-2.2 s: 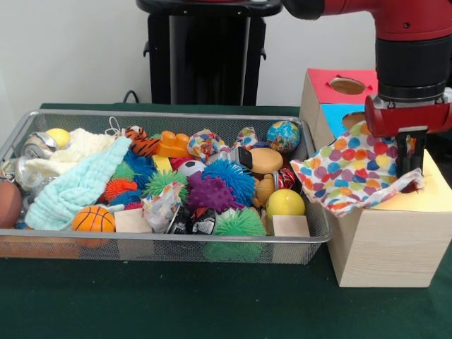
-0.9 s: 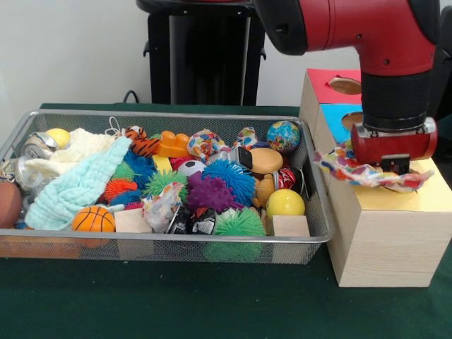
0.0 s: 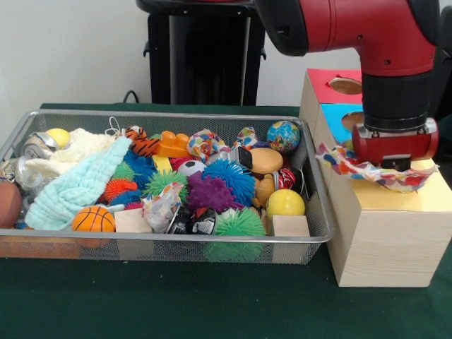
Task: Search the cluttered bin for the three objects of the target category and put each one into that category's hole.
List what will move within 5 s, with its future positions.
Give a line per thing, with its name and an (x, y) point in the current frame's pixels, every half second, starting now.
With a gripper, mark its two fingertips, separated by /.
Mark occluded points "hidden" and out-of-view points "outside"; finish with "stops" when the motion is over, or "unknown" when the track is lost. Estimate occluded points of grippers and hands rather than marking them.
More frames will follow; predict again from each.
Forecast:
polka-dot paper sheet: (374, 170) (364, 168) stops
gripper: (394, 201)/(394, 201) (400, 161)/(400, 161) (409, 123)/(409, 123) (406, 116)/(406, 116) (372, 114)/(372, 114) (363, 118)/(363, 118) (372, 133)/(372, 133) (372, 143)/(372, 143) (366, 148)/(366, 148) (369, 152)/(369, 152) (347, 163)/(347, 163)

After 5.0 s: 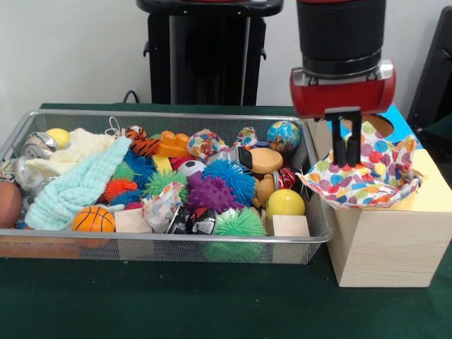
polka-dot paper sheet: (361, 169) (361, 169) (361, 169) (361, 169) (361, 169) (361, 170) (360, 180) (361, 180) (361, 179) stops
gripper: (347, 163)/(347, 163) (335, 177)/(335, 177) (334, 177)/(334, 177) (354, 172)/(354, 172) (361, 171)/(361, 171) (358, 179)/(358, 179) (358, 191)/(358, 191) (361, 189)/(361, 189) (370, 182)/(370, 182) (387, 178)/(387, 178) (389, 175)/(389, 175)

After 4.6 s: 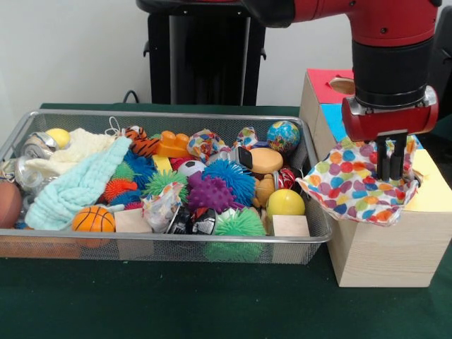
gripper: (388, 177)/(388, 177) (389, 175)/(389, 175) (388, 175)/(388, 175) (392, 148)/(392, 148) (369, 93)/(369, 93) (305, 73)/(305, 73) (249, 71)/(218, 71) (244, 84)/(212, 84) (249, 106)/(219, 107) (244, 115)/(216, 116) (230, 118)/(201, 119)

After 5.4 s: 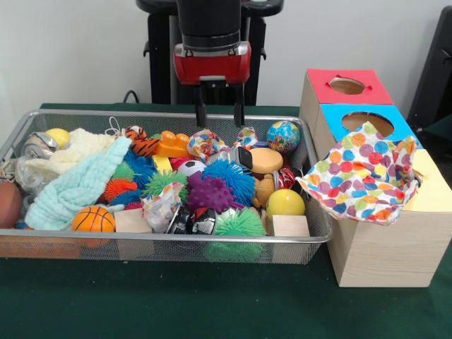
gripper: (234, 126)/(207, 127) (237, 135)/(211, 137) (232, 141)/(208, 144) (211, 142)/(187, 144) (216, 140)/(192, 142) (229, 125)/(207, 128) (227, 116)/(205, 119) (221, 117)/(199, 118) (227, 118)/(205, 120) (226, 121)/(205, 123) (223, 121)/(201, 123)

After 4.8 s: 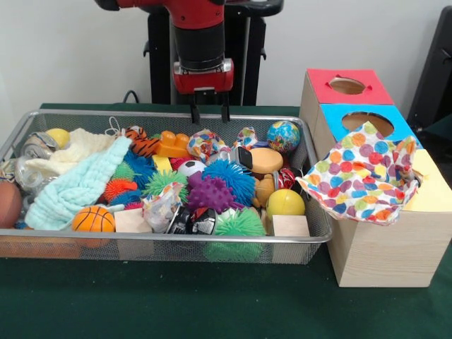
orange toy building block: (177, 146) (177, 146) (177, 146) (176, 146) (174, 147) (173, 149) (172, 150) (173, 151) (176, 151) (184, 150) (186, 151)
gripper: (222, 121)/(200, 123) (225, 123)/(204, 125) (229, 133)/(208, 135) (229, 135)/(208, 137) (224, 135)/(203, 137) (218, 135)/(197, 137) (220, 137)/(198, 139) (221, 137)/(199, 139) (220, 137)/(198, 139) (230, 133)/(207, 134) (231, 135)/(207, 136)

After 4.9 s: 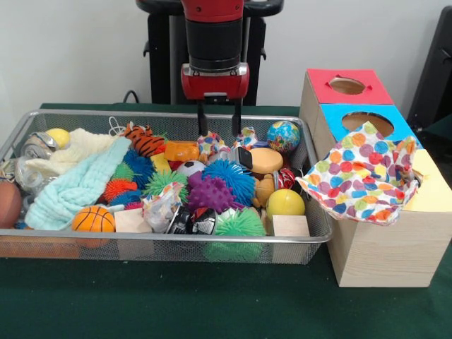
crumpled polka-dot paper: (225, 145) (226, 145) (226, 144) (222, 144) (220, 143) (221, 142) (222, 142) (223, 145) (227, 144) (231, 131) (241, 103)
orange toy building block: (186, 151) (186, 151) (186, 152) (180, 146) (179, 137) (183, 138) (186, 142) (188, 143) (189, 140) stops
gripper: (231, 134)/(207, 135) (236, 146)/(213, 147) (231, 152)/(207, 153) (198, 145)/(175, 146) (190, 131)/(167, 130) (205, 127)/(183, 127) (226, 139)/(204, 140) (216, 150)/(205, 151) (218, 156)/(218, 156) (226, 116)/(226, 116) (241, 64)/(241, 64)

